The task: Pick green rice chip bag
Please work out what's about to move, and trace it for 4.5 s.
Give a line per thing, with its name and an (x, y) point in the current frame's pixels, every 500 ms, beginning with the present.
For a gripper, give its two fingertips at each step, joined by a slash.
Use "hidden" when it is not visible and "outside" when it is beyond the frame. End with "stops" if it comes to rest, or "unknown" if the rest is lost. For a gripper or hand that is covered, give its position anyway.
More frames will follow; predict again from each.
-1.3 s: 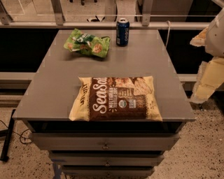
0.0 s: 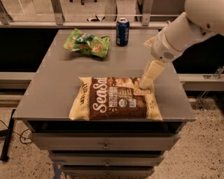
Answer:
green rice chip bag: (87, 44) (87, 44) (87, 44) (87, 44) (87, 44) (87, 44) (86, 43) (84, 41) (83, 40) (71, 32)
robot gripper: (142, 87)/(144, 44) (125, 78)/(128, 37) (107, 68)/(112, 31) (106, 68)/(111, 31) (103, 68)/(110, 30) (95, 62)/(104, 26) (91, 57)/(99, 27) (88, 52)/(94, 32) (86, 48)/(92, 35) (77, 39)/(83, 26)

